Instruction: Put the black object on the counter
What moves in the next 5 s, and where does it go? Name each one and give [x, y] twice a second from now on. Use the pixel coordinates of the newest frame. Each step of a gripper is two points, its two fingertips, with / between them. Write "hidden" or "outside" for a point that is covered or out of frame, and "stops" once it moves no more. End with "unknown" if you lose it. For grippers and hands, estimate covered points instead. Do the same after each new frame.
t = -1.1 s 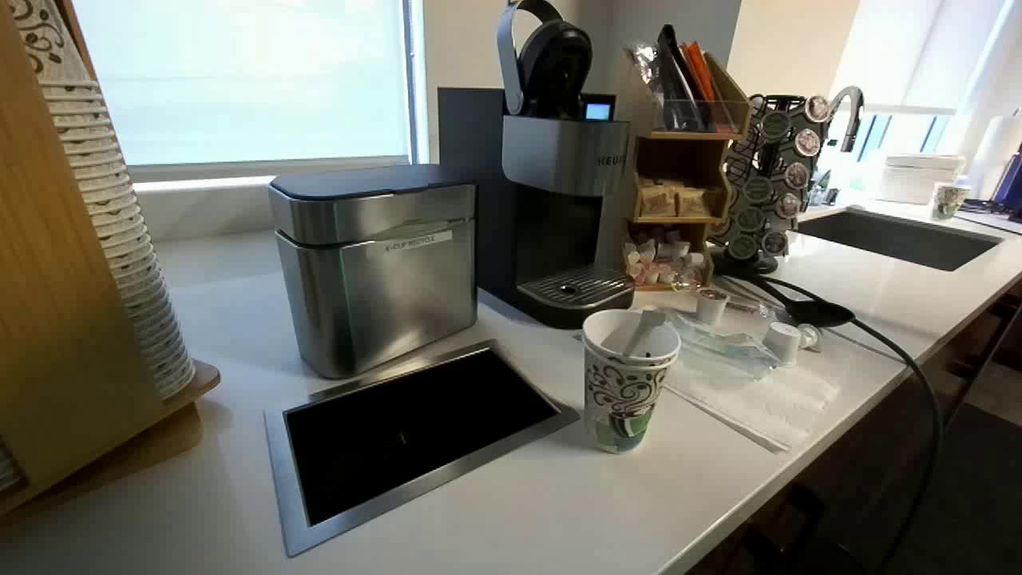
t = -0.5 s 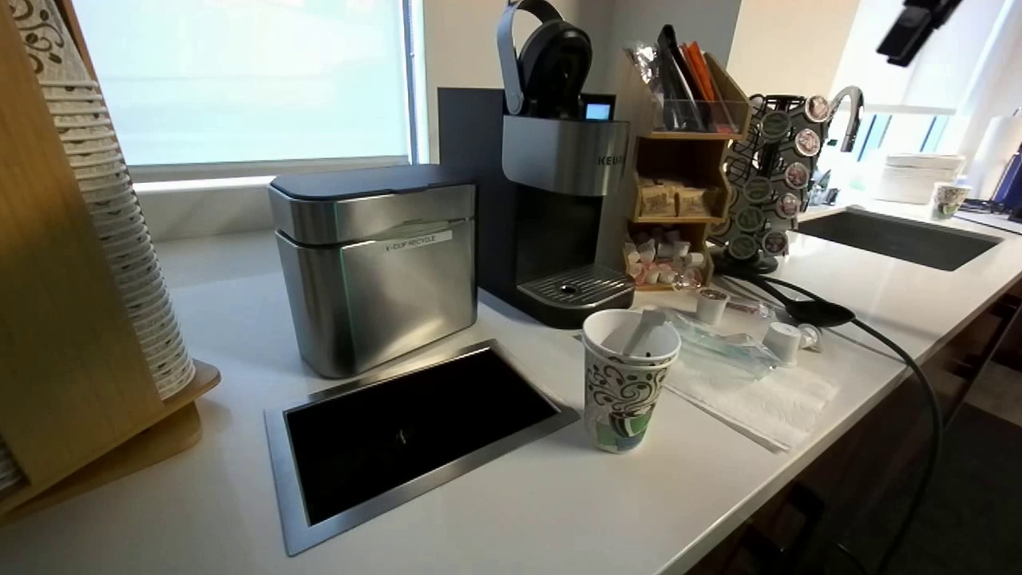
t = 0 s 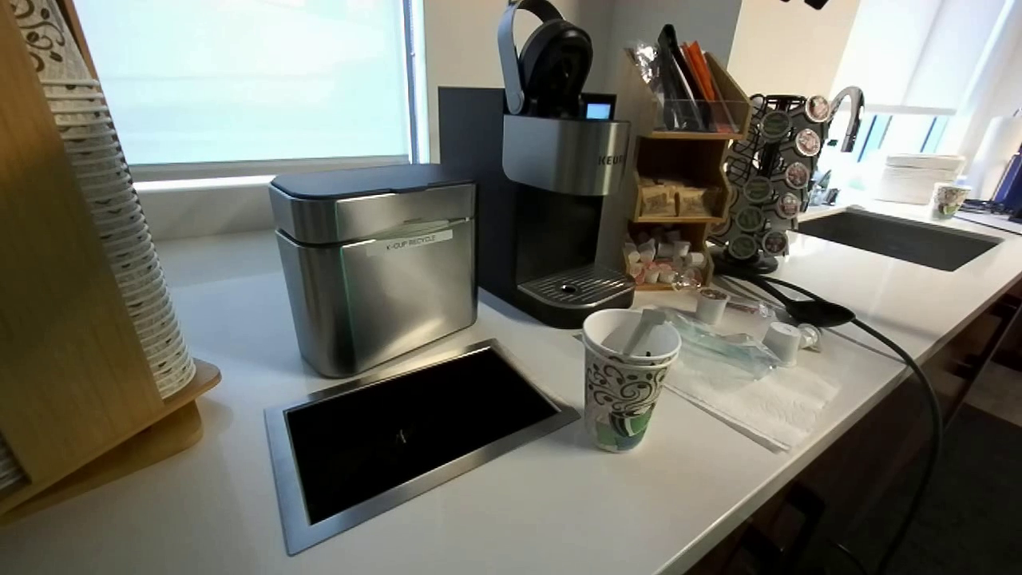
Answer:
gripper: [810, 6]/[780, 0] [758, 19]/[713, 5] [741, 18]/outside [759, 23]/[710, 14] [720, 29]/[670, 22] [708, 44]/[659, 38] [686, 72]/[638, 67] [688, 68]/[640, 63] [698, 66]/[649, 63] [697, 77]/[650, 75] [682, 87]/[655, 85]

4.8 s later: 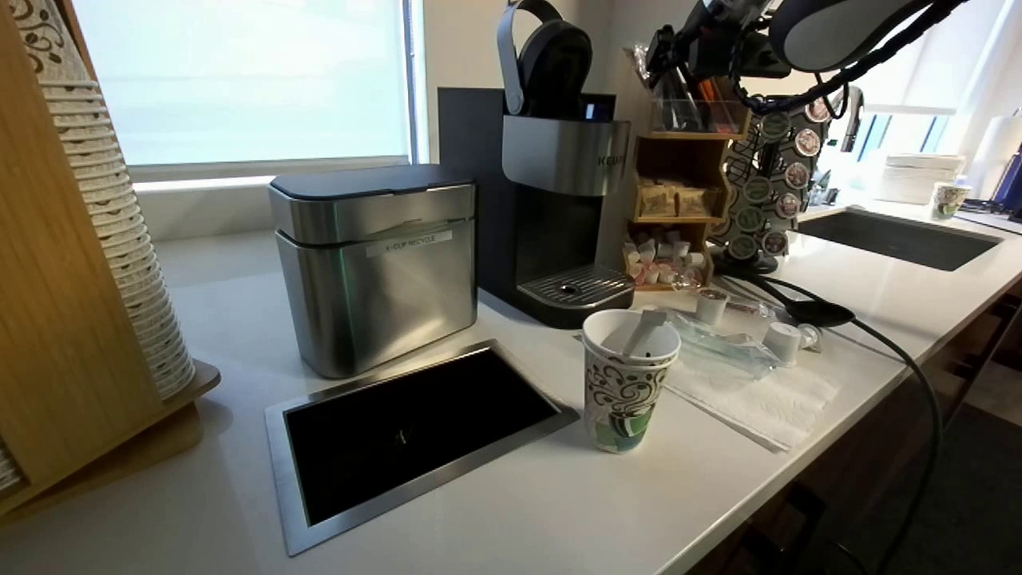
black plastic spoon: [680, 77] [677, 68] [679, 58] [700, 45] [730, 75] [767, 172] [775, 245] [780, 278] [796, 270] [810, 273] [824, 279]
gripper: [688, 86]/[651, 84] [675, 80]/[659, 79] [679, 66]/[666, 66] [702, 33]/[688, 33] [723, 62]/[708, 61] [759, 172]/[742, 172] [770, 244]/[754, 241] [769, 282]/[755, 278] [787, 270]/[773, 266] [817, 290]/[803, 287] [807, 287]/[783, 284]

